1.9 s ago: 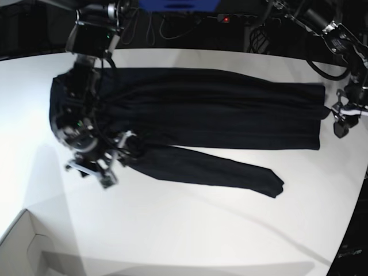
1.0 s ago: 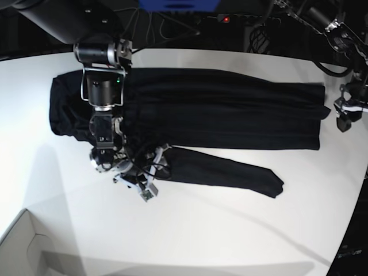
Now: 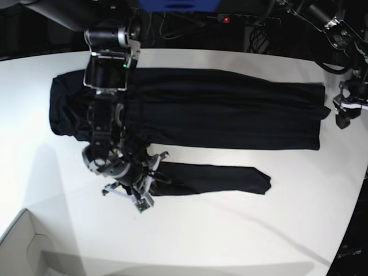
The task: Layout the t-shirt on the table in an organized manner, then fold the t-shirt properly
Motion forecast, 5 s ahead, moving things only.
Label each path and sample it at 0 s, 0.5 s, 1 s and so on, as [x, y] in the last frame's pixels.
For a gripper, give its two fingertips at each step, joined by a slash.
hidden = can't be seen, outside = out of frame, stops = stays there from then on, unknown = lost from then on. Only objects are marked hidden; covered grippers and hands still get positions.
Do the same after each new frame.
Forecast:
black long-sleeved t-shirt: [182, 118] [183, 115] [184, 113] [184, 113] [184, 113] [184, 113] [184, 113] [184, 113] [185, 110] [183, 110] [182, 109]
robot's left gripper: [351, 119]/[341, 126] [351, 123]/[341, 131] [339, 144]/[327, 150] [334, 152]/[322, 158] [332, 163]/[320, 169] [270, 191]/[257, 197] [248, 186]/[236, 194] [252, 188]/[251, 189] [307, 176]/[307, 177] [332, 136]/[332, 136] [325, 119]/[324, 121]
robot's right gripper: [152, 185]/[151, 186] [170, 150]/[168, 151] [197, 116]/[196, 117] [198, 112]/[197, 114] [203, 108]/[190, 124] [162, 115]/[147, 128] [155, 116]/[140, 129] [152, 117]/[137, 130] [153, 118]/[138, 130] [156, 115]/[141, 128] [156, 111]/[141, 123]

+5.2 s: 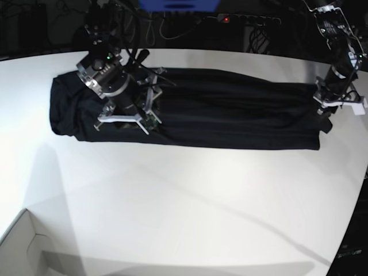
black long-sleeved t-shirt: [182, 109] [182, 109] [182, 109] [182, 109] [182, 109] [180, 109] [180, 110] [190, 112] [189, 113] [175, 110] [170, 109]
robot's left gripper: [322, 113]/[317, 121] [350, 109]/[342, 122] [351, 112]/[337, 121] [333, 111]/[319, 117] [323, 116]/[311, 123] [321, 119]/[309, 125] [306, 126]/[305, 126] [325, 138]/[323, 138] [301, 155]/[298, 155] [232, 139]/[229, 138] [204, 125]/[202, 124]
robot's right gripper: [156, 111]/[141, 123] [156, 111]/[140, 123] [120, 118]/[102, 127] [120, 117]/[102, 126] [121, 118]/[102, 127] [121, 118]/[103, 127] [121, 117]/[102, 126] [104, 109]/[85, 116] [99, 108]/[81, 115] stops

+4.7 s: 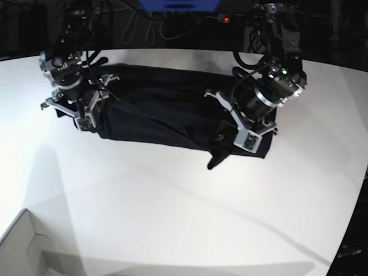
black long-sleeved t-shirt: [170, 109] [170, 109] [170, 109] [170, 109] [170, 109] [170, 109] [171, 109] [171, 109] [171, 109] [173, 109] [182, 110]
robot's left gripper: [216, 137]/[213, 135] [203, 127]/[200, 126] [199, 131]/[187, 123] [277, 150]/[265, 148] [202, 120]/[191, 112] [188, 126]/[177, 115] [259, 133]/[248, 129] [204, 117]/[194, 110] [200, 116]/[190, 107] [276, 135]/[264, 130] [308, 119]/[298, 118]
robot's right gripper: [99, 108]/[81, 114] [100, 107]/[81, 114] [82, 110]/[62, 114] [82, 110]/[61, 114] [89, 108]/[69, 112] [90, 111]/[70, 116] [101, 117]/[81, 120] [102, 108]/[83, 111] [100, 101]/[81, 103] [105, 104]/[104, 104] [115, 128]/[113, 128]

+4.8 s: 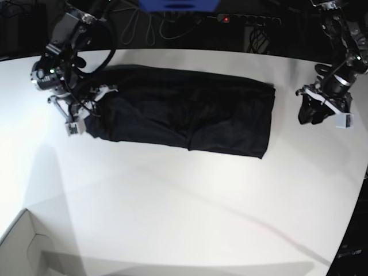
black long-sleeved t-shirt: [175, 109] [193, 111] [211, 114] [226, 117] [236, 120] [240, 122] [239, 120] [239, 120] [239, 120] [239, 120] [246, 118]
robot's left gripper: [310, 123]/[300, 122] [309, 125]/[299, 125] [309, 115]/[298, 114] [306, 114]/[295, 113] [291, 104]/[280, 101] [290, 104]/[279, 101] stops
robot's right gripper: [100, 109]/[98, 109] [154, 128]/[153, 129] [219, 141]/[218, 142] [240, 144]/[239, 145] [256, 159]/[255, 160] [275, 149]/[271, 153] [291, 156]/[280, 166] [256, 140]/[240, 152] [240, 145]/[223, 154] [254, 132]/[253, 133] [280, 120]/[279, 121]

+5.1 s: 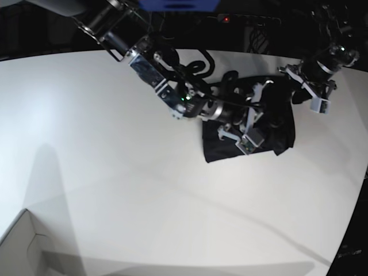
black long-sleeved t-shirt: [247, 117] [247, 117] [246, 117] [246, 117] [249, 116] [255, 113] [259, 110] [259, 110] [259, 110] [258, 111] [235, 114]
robot's left gripper: [291, 101]/[280, 98] [331, 106]/[320, 106] [320, 111]/[309, 110] [283, 126]/[270, 125] [273, 121]/[270, 120] [301, 105]/[301, 105] [307, 89]/[294, 93] [321, 102]/[306, 108] [308, 113]/[292, 118] [302, 116]/[287, 121] [270, 128]/[266, 128]
robot's right gripper: [280, 121]/[279, 122] [295, 94]/[287, 104] [246, 118]/[237, 127] [210, 100]/[201, 107] [208, 95]/[199, 102] [210, 94]/[200, 102] [206, 87]/[197, 94] [193, 87]/[184, 94] [181, 85]/[172, 92] [170, 89]/[160, 96] [121, 99]/[110, 104]

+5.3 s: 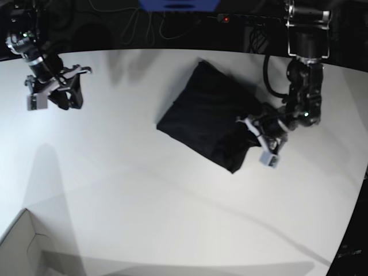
black long-sleeved t-shirt: [214, 115] [179, 105] [166, 107] [169, 115] [171, 118] [170, 120] [170, 121] [171, 121] [174, 119] stops
robot's left gripper: [234, 141]/[229, 139] [165, 130]/[164, 124] [160, 143]/[160, 137] [165, 153]/[164, 141] [169, 175]/[165, 156] [241, 198]/[226, 187] [335, 103]/[335, 103] [351, 67]/[351, 67] [351, 69]/[350, 69] [348, 54]/[348, 54] [305, 24]/[305, 24]
robot's right gripper: [78, 106]/[67, 107] [35, 93]/[25, 91] [30, 84]/[20, 81] [31, 80]/[22, 77] [31, 80]/[22, 77] [32, 84]/[23, 82] [62, 109]/[61, 109] [124, 97]/[124, 97] [146, 87]/[145, 87] [103, 101]/[102, 101] [41, 58]/[40, 58]

